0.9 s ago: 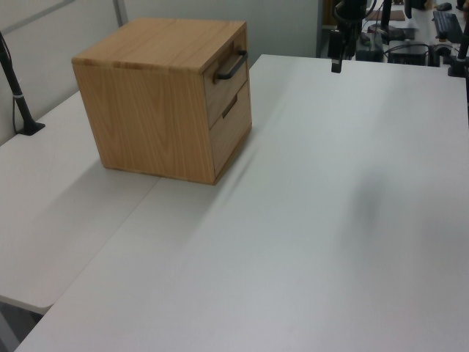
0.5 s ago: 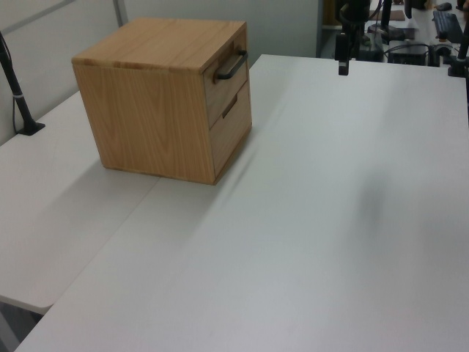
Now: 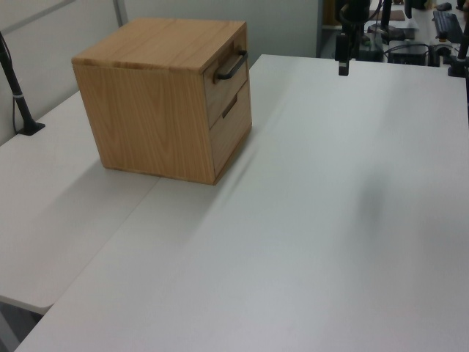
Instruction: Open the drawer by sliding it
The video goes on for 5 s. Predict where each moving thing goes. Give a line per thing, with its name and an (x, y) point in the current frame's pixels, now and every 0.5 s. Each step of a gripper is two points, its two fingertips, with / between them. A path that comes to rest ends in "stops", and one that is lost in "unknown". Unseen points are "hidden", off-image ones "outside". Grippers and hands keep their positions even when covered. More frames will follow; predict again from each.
wooden drawer with black handle: (180, 74) (180, 74) (180, 74) (180, 74) (180, 74) (180, 74) (180, 74) (180, 74) (199, 76) (230, 80) (260, 83)
gripper: (354, 59)/(344, 75) (352, 60)/(342, 76) (332, 59)/(321, 74) (309, 63)/(296, 76) (277, 59)/(254, 61) (259, 65)/(233, 49) (244, 72)/(227, 58) (237, 71)/(233, 67) (247, 72)/(242, 68) (296, 77)/(291, 74) (331, 81)/(324, 78)

